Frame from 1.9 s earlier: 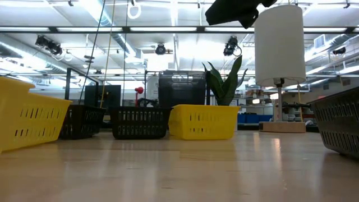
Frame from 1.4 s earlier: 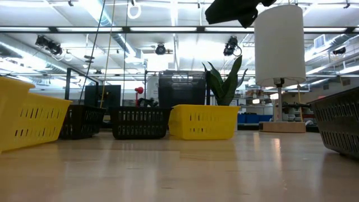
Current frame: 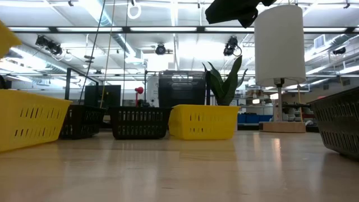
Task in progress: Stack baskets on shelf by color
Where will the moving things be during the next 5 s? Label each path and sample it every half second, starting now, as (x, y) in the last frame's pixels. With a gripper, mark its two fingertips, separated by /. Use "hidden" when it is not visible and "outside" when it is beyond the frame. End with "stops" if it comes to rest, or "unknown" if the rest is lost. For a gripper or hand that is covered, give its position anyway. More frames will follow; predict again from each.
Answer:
yellow plastic basket: (6, 39) (17, 54) (28, 69) (30, 103) (30, 111) (30, 111) (46, 100) (123, 47) (179, 41) (200, 55) (204, 74)
yellow plastic basket: (29, 120) (30, 120) (31, 120) (31, 120) (31, 120) (31, 120) (46, 109) (124, 55) (180, 47) (201, 59) (204, 78)
robot's left gripper: outside outside outside outside outside outside outside (72, 12)/(70, 12) (153, 55)/(152, 55) (175, 66)/(174, 67) (178, 83)/(177, 84)
robot's right gripper: (207, 16)/(206, 21) (206, 16)/(206, 21) (206, 14)/(205, 19) (206, 14)/(205, 19) (206, 14)/(205, 19) (206, 13)/(205, 18) (224, 8)/(221, 15) (263, 6)/(259, 14) outside/(274, 5) (278, 6)/(274, 12) (283, 6)/(279, 12)

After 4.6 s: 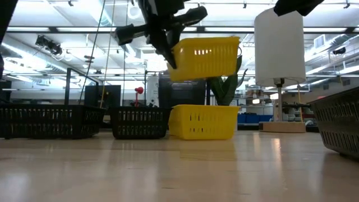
yellow plastic basket: (204, 57) (204, 79) (202, 95) (200, 113) stops
yellow plastic basket: (204, 61) (204, 82) (202, 99) (200, 117) stops
black plastic basket: (340, 122) (340, 122) (340, 122) (340, 122) (340, 122) (340, 122) (329, 123) (300, 124) (277, 125) stops
robot's left gripper: (177, 67)/(176, 68) (176, 84)/(176, 85) (174, 97)/(171, 97) (183, 89)/(165, 94) (180, 80)/(169, 83) (156, 73)/(145, 75) (145, 71)/(132, 72) (121, 73)/(107, 74) (180, 50)/(174, 47) (275, 21)/outside (292, 97)/(328, 92)
robot's right gripper: (279, 8)/(275, 14) (284, 2)/(280, 8) (287, 3)/(282, 9) (288, 4)/(283, 10) (315, 39)/(308, 44) (351, 80)/(333, 88) outside/(344, 125) (239, 133)/(241, 135) (230, 82)/(232, 89) (276, 72)/(278, 73) (284, 66)/(285, 66)

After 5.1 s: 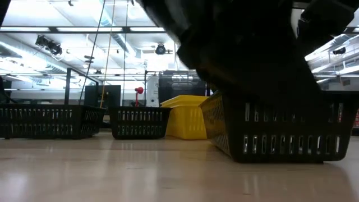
black plastic basket: (277, 125) (253, 79) (201, 44) (148, 64) (139, 100) (140, 114) (141, 118) stops
black plastic basket: (50, 121) (50, 121) (50, 121) (50, 121) (50, 121) (50, 121) (50, 121) (50, 120) (58, 111) (107, 97) (137, 92)
robot's left gripper: (288, 113)/(319, 116) (274, 122)/(275, 123) (191, 28)/(191, 28) (141, 68)/(141, 68) (139, 100)/(139, 100) (142, 92)/(142, 95) (75, 92)/(70, 96) (51, 115)/(45, 120) (44, 104)/(44, 104) (105, 80)/(105, 81) (103, 104)/(103, 104)
robot's right gripper: (286, 66)/(286, 66) (286, 66)/(287, 66) (286, 66)/(287, 66) (284, 64)/(285, 65) (284, 64)/(285, 65) (283, 64)/(284, 65) (283, 63)/(284, 64) (280, 60)/(280, 62) stops

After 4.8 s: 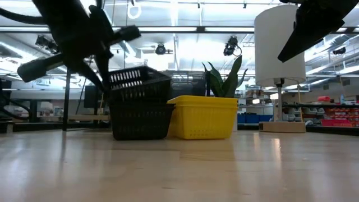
black plastic basket: (141, 119) (142, 119) (143, 119) (143, 119) (143, 119) (136, 112) (125, 101) (128, 84) (135, 98) (137, 103) (137, 104)
black plastic basket: (141, 124) (142, 124) (143, 124) (143, 124) (143, 124) (136, 117) (124, 106) (128, 88) (134, 101) (137, 105) (137, 106)
black plastic basket: (136, 88) (139, 98) (142, 109) (143, 113) (143, 113) (136, 107) (125, 95) (129, 80) (136, 95) (137, 100) (137, 102)
robot's left gripper: (111, 93)/(111, 93) (108, 107)/(104, 108) (131, 84)/(112, 92) (170, 64)/(170, 60) (174, 76)/(179, 73) (151, 114)/(153, 118) (125, 97)/(125, 97) (124, 81)/(123, 81) (132, 97)/(132, 98) (137, 95)/(135, 98) (143, 85)/(140, 92)

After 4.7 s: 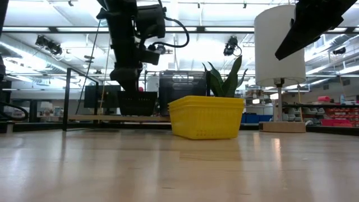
yellow plastic basket: (206, 113) (206, 113) (206, 113) (206, 113) (199, 110) (166, 95) (125, 79) (93, 67) (93, 77) (94, 87) (93, 98)
yellow plastic basket: (206, 117) (206, 117) (206, 117) (206, 117) (200, 114) (166, 99) (125, 82) (92, 70) (93, 80) (93, 90) (93, 100)
yellow plastic basket: (206, 122) (206, 122) (206, 122) (206, 122) (201, 119) (166, 104) (125, 86) (92, 73) (92, 83) (93, 93) (93, 103)
robot's left gripper: (137, 93)/(135, 99) (155, 76)/(153, 82) (210, 55)/(215, 50) (215, 90)/(226, 89) (206, 114)/(210, 116) (166, 84)/(166, 83) (116, 43)/(116, 43) (89, 71)/(88, 71) (86, 80)/(86, 81) (90, 82)/(88, 83) (94, 79)/(91, 83)

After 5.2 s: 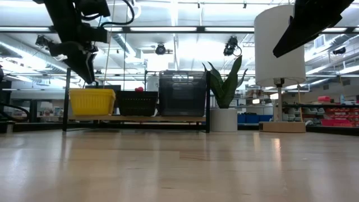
robot's left gripper: (94, 81)/(91, 83) (109, 82)/(110, 84) (104, 96)/(102, 100) (97, 98)/(96, 99) (96, 96)/(94, 99) (100, 78)/(98, 83) (123, 47)/(122, 44) (115, 43)/(114, 40) (104, 37)/(104, 37) (101, 40)/(101, 39) (101, 45)/(101, 44)
robot's right gripper: (275, 54)/(275, 57) (275, 54)/(274, 57) (275, 53)/(274, 57) (275, 53)/(274, 56) (274, 53)/(274, 56) (277, 67)/(276, 68) (267, 60)/(266, 63) (273, 52)/(272, 53) (278, 45)/(277, 46) (275, 55)/(275, 55) (273, 57)/(272, 58)

